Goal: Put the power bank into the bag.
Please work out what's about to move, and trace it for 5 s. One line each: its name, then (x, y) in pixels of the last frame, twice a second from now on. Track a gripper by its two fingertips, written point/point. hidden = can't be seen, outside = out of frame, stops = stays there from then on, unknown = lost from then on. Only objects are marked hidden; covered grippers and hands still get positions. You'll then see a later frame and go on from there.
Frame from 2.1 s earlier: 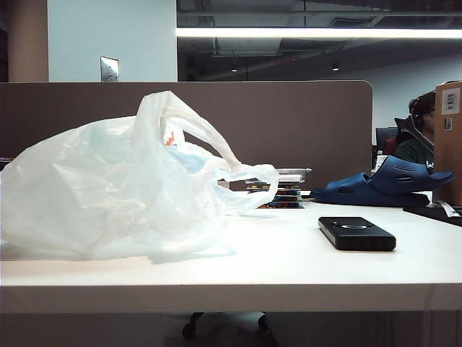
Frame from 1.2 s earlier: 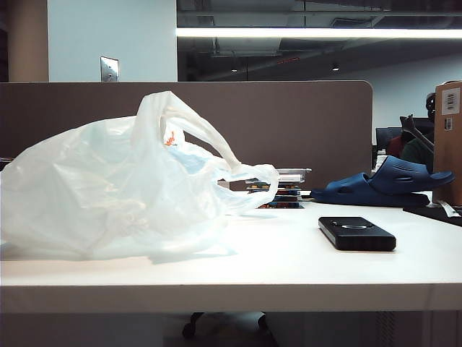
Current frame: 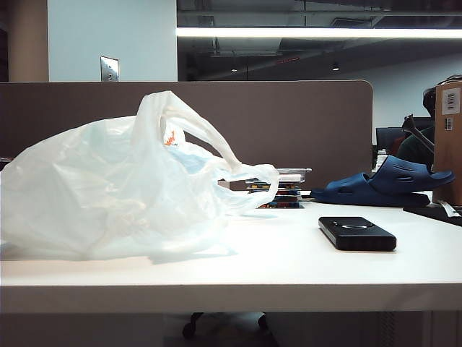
robot's right gripper: outside outside outside outside outside outside (399, 15)/(400, 16) (358, 82)/(364, 85) (343, 139)/(381, 149) (327, 158)/(387, 169) (319, 198)/(379, 205)

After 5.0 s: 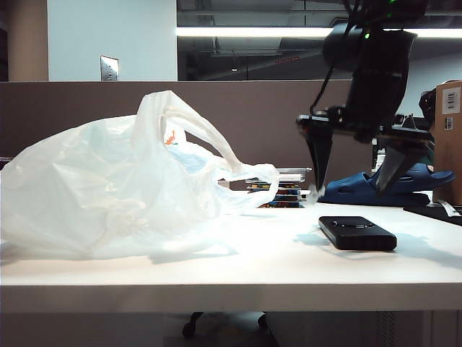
black power bank: (357, 233) (357, 233) (357, 233) (357, 233) (358, 233) (359, 233) (358, 232) (355, 218) (353, 208) (351, 205) (350, 205)
robot's left gripper: outside outside outside outside outside outside outside (111, 26)/(128, 10) (149, 73)/(178, 68) (167, 77)/(200, 71) (190, 103)/(222, 107)
robot's right gripper: (318, 192)/(377, 199) (320, 207)/(379, 212) (322, 222)/(381, 227) (324, 222)/(384, 226) (322, 231)/(383, 236) (328, 231)/(374, 235) (329, 231)/(374, 235) (323, 214)/(366, 217) (320, 202)/(361, 205) stops

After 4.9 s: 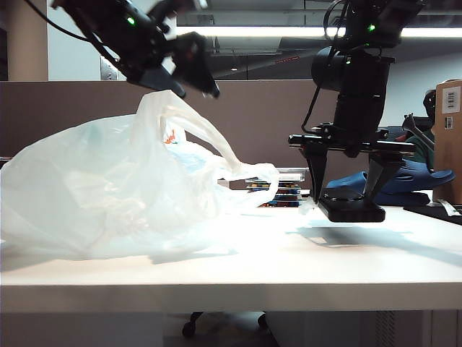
black power bank: (350, 205) (350, 205) (349, 205) (331, 205) (308, 199) (298, 189) (297, 183) (297, 180) (296, 180) (290, 176) (279, 166)
white plastic bag: (126, 187) (124, 187) (119, 188) (121, 187) (126, 187) (130, 186) (128, 186) (123, 188) (115, 186) (129, 185) (134, 186)
robot's left gripper: (186, 97)/(218, 98) (183, 131)/(213, 145) (185, 150)/(197, 156) (204, 149)/(205, 149) (236, 132)/(236, 132) (245, 121)/(246, 121) (197, 117)/(226, 128) (174, 146)/(202, 164) (177, 153)/(179, 154) (232, 127)/(233, 127) (252, 107)/(252, 107)
robot's right gripper: (319, 201)/(360, 205) (319, 201)/(360, 205) (319, 201)/(360, 205) (301, 198)/(341, 207) (272, 184)/(309, 204) (264, 167)/(297, 187) (268, 166)/(302, 185) (269, 166)/(302, 185) (269, 167)/(302, 185) (265, 164)/(299, 185) (251, 148)/(280, 176)

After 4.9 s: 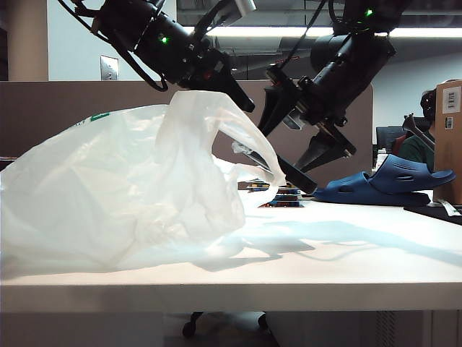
black power bank: (279, 166) (280, 167) (281, 168) (270, 145) (262, 147) (239, 151) (222, 147) (236, 161) (253, 177) (256, 184) (237, 184)
robot's left gripper: (252, 107)/(253, 107) (202, 62)/(215, 69) (150, 72)/(175, 89) (104, 77)/(128, 101) (43, 77)/(75, 90) (35, 84)/(63, 90) (39, 84)/(66, 89) (49, 76)/(76, 81) (52, 76)/(79, 80) (63, 88)/(89, 91) (74, 108)/(99, 110)
robot's right gripper: (252, 149)/(281, 176) (252, 150)/(282, 177) (252, 150)/(282, 177) (248, 136)/(276, 162) (244, 129)/(270, 154) (212, 131)/(237, 157) (207, 123)/(232, 149) (212, 134)/(239, 161) (226, 162)/(258, 187) (230, 166)/(263, 190) (210, 170)/(241, 196)

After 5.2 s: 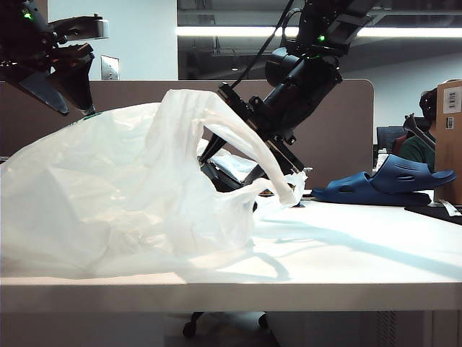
black power bank: (225, 184) (215, 203) (209, 224) (210, 226) (213, 226) hidden hidden hidden hidden hidden hidden
white plastic bag: (132, 189) (133, 189) (144, 194) (144, 194) (144, 193) (138, 190) stops
robot's left gripper: (69, 113)/(94, 115) (75, 111)/(99, 113) (75, 111)/(100, 112) (75, 111)/(100, 112) (75, 111)/(100, 112) (75, 111)/(100, 112) (75, 108)/(99, 109) (85, 52)/(107, 46) outside outside outside
robot's right gripper: (203, 162)/(232, 189) (182, 185)/(210, 212) (191, 214)/(224, 230) (189, 214)/(228, 232) (200, 196)/(240, 212) (190, 192)/(236, 214) (233, 194)/(279, 212) (310, 143)/(313, 144) (385, 48)/(386, 48) outside outside

